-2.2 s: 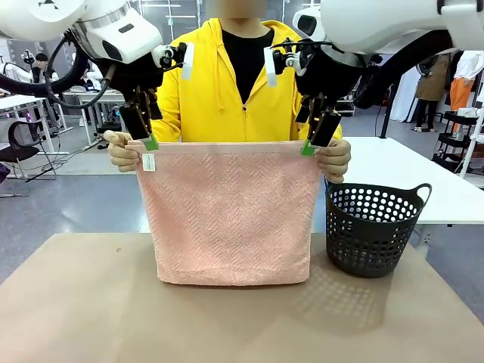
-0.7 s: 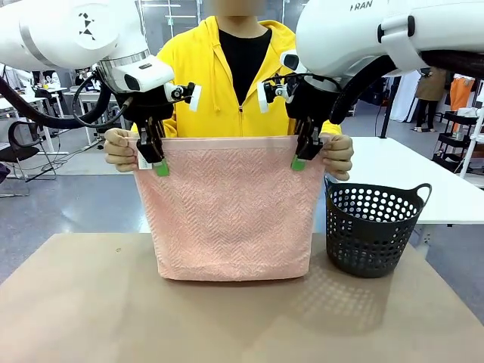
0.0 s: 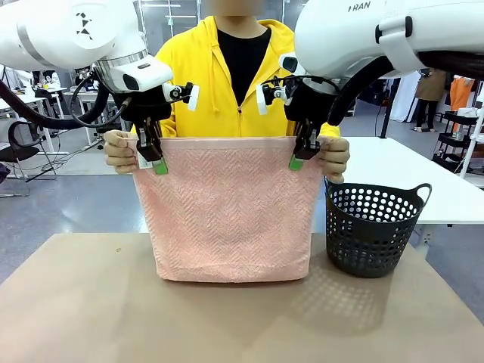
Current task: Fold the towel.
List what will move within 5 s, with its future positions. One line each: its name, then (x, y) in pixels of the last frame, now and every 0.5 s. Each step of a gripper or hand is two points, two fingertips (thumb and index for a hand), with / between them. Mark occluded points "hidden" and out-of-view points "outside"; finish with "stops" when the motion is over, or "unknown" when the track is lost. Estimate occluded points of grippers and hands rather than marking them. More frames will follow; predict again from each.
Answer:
pink towel: (230, 206) (229, 207) (228, 207) (227, 194) (227, 188) (226, 184) stops
hand on the left: (134, 138)/(128, 144) (175, 234)/(163, 242) (179, 272)/(167, 281) (177, 238)/(175, 245) outside outside outside (129, 146)/(111, 168) (130, 143)/(138, 157) stops
hand on the right: (321, 139)/(321, 147) (291, 222)/(305, 230) (290, 267)/(301, 278) (292, 233)/(293, 242) outside outside outside (323, 141)/(338, 158) (321, 138)/(315, 156) stops

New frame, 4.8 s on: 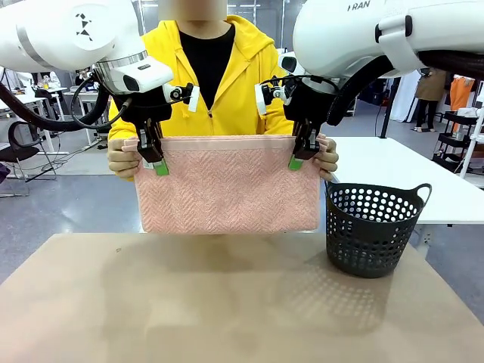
pink towel: (227, 184) (227, 184) (230, 183) (234, 182) (229, 220) (225, 258) (228, 254) (232, 251) (259, 250) (265, 248) (269, 249)
hand on the left: (132, 142)/(140, 156) (132, 141)/(136, 155) (140, 145)/(145, 159) (148, 150)/(154, 163) (150, 197)/(147, 209) (153, 244)/(141, 255) (170, 240)/(155, 252) (187, 237)/(169, 250) (259, 220)/(254, 234) (278, 243)/(287, 259) (284, 236)/(295, 247)
hand on the right: (320, 138)/(315, 155) (321, 141)/(315, 157) (321, 146)/(315, 160) (321, 152)/(315, 163) (304, 195)/(309, 211) (287, 238)/(302, 259) (284, 241)/(299, 256) (280, 244)/(296, 252) (281, 245)/(293, 247) (296, 240)/(295, 245) (291, 228)/(296, 238)
robot's left gripper: (165, 174)/(165, 173) (163, 178)/(165, 165) (164, 168)/(167, 152) (142, 127)/(135, 109) (82, 104)/(60, 91) (87, 111)/(54, 99) stops
robot's right gripper: (293, 168)/(293, 169) (292, 159)/(295, 175) (294, 149)/(297, 167) (321, 105)/(315, 127) (407, 88)/(386, 104) (422, 102)/(390, 117) stops

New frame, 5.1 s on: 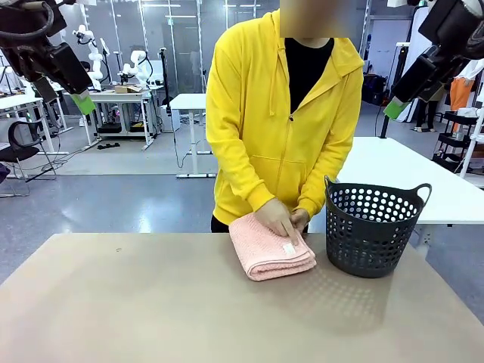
pink towel: (269, 249) (265, 249) (244, 281) (229, 301) stops
black perforated basket: (371, 228) (371, 228) (371, 228) (371, 228) (371, 228) (370, 227) (365, 225) (365, 185) (365, 145) (381, 146) (389, 146)
hand on the left: (286, 234)/(296, 244) (238, 212)/(240, 220) (177, 205)/(174, 211) (172, 226)/(172, 234) (159, 234)/(154, 241) outside outside outside (287, 218)/(295, 219) (283, 217)/(290, 220) (286, 215)/(294, 217)
hand on the right: (290, 226)/(296, 237) (278, 240)/(295, 247) (258, 271)/(278, 281) (254, 280)/(272, 291) (296, 226)/(294, 237) (326, 184)/(321, 202) (327, 186)/(322, 197) (333, 157)/(331, 167) (339, 129)/(340, 137) (356, 127)/(357, 139) (356, 132)/(359, 143)
robot's left gripper: (87, 111)/(53, 99) (87, 111)/(53, 99) (87, 111)/(53, 99) (87, 111)/(53, 99) (87, 111)/(53, 99) (105, 143)/(72, 136) (128, 180)/(95, 178) (151, 222)/(120, 227) (177, 263)/(149, 273) (193, 275)/(168, 290) (200, 280)/(177, 297)

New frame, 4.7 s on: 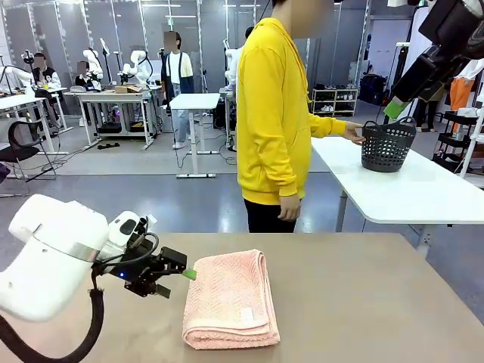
pink towel: (230, 301) (230, 301) (230, 301) (230, 301) (227, 298) (206, 288) (155, 290) (112, 297) (72, 305) (56, 310) (54, 312)
hand on the left: (281, 217)/(288, 220) (290, 213)/(298, 215) (291, 217)/(299, 217) (292, 222)/(299, 223) (297, 230)/(305, 233) (312, 226)/(319, 227) (296, 214)/(303, 214) (294, 208)/(301, 208) (298, 203)/(304, 202) (299, 204)/(305, 203) (298, 209)/(305, 209)
hand on the right: (362, 126)/(365, 140) (352, 135)/(355, 145) outside outside outside outside outside outside outside outside outside
robot's left gripper: (196, 278)/(172, 293) (203, 282)/(181, 299) (212, 283)/(194, 302) (213, 289)/(201, 301) (209, 290)/(206, 294) (193, 271)/(190, 274) (141, 268)/(139, 270) (84, 274)/(82, 277) (39, 290)/(36, 293) (39, 286)/(29, 294) (28, 279)/(1, 295)

